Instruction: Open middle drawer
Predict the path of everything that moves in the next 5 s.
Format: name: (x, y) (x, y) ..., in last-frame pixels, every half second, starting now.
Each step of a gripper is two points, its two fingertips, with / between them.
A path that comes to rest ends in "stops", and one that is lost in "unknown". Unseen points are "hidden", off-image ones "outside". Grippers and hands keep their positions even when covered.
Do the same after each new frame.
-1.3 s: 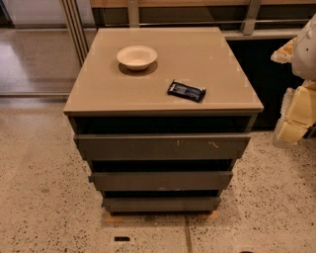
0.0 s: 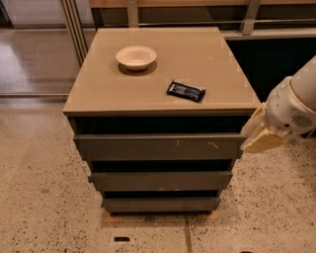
robot gripper: (242, 132)/(242, 148) (235, 149)/(236, 157) (227, 162)/(228, 167) (217, 172)/(218, 176) (206, 181)/(207, 185) (198, 187)/(199, 191) (197, 183)/(198, 199) (198, 172)/(198, 212) (198, 163)/(197, 213) (193, 163)/(193, 211) (191, 164)/(192, 210)

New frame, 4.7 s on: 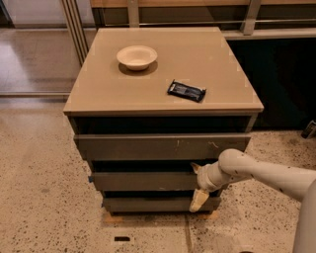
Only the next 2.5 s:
gray drawer: (161, 180) (161, 180) (161, 180) (161, 181) (161, 182) (161, 187)
robot gripper: (191, 164)/(192, 210) (191, 164)/(192, 210) (190, 165)/(192, 212) (190, 167)/(192, 214) (190, 168)/(193, 215) (189, 175)/(196, 221)

